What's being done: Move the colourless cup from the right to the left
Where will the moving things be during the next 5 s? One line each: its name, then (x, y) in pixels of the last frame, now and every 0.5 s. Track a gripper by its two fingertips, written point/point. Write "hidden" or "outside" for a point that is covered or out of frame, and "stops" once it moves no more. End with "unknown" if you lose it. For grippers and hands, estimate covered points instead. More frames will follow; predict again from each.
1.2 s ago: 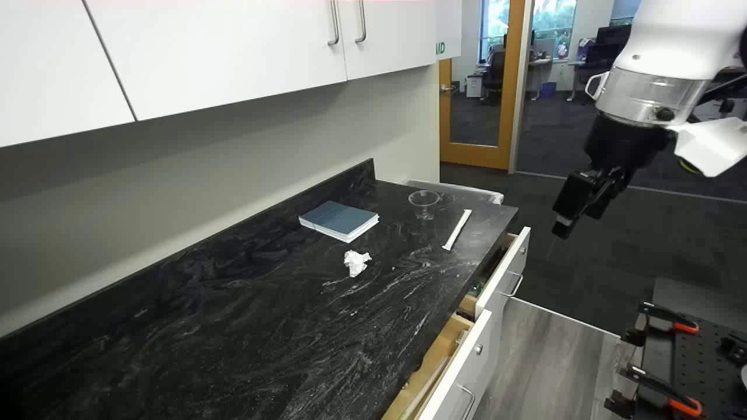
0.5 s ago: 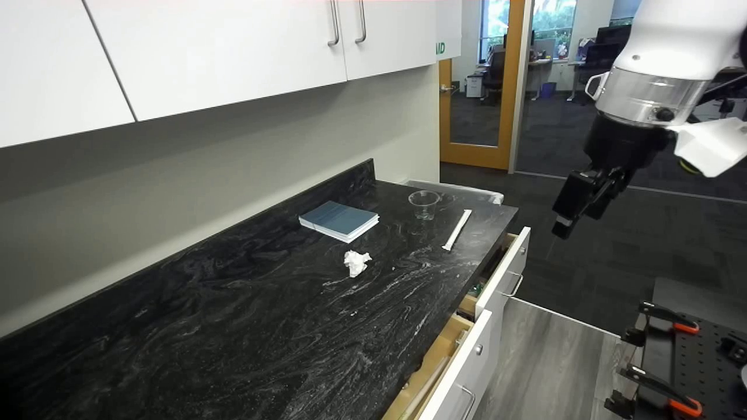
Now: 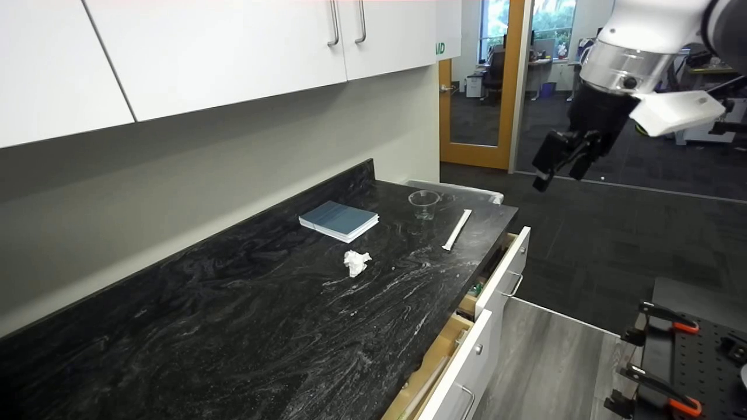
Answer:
gripper: (571, 177)/(539, 188) (544, 142)/(511, 146) (536, 145)/(505, 151) (485, 150)/(466, 158) (462, 159)/(445, 168) (456, 163)/(441, 174) (437, 185)/(423, 198) (425, 194)/(412, 207) (418, 210)/(411, 218) (412, 208)/(412, 209) (411, 207)/(410, 207)

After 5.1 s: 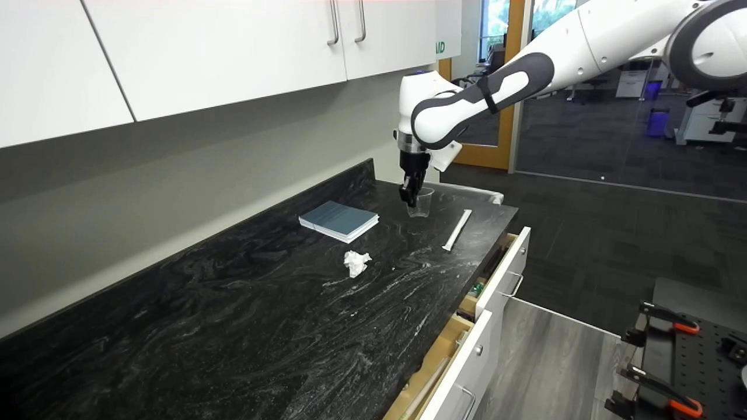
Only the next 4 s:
clear plastic cup: (419, 202) (417, 213) (408, 223) (366, 252) (341, 278) (330, 297) (326, 306) stops
gripper: (412, 206)/(411, 207) (417, 219)/(417, 220) (409, 228)/(409, 229) (369, 259)/(370, 260) (335, 293)/(336, 295) (337, 312)/(338, 314) (328, 312)/(337, 322) (303, 294)/(328, 322) (343, 242)/(365, 273)

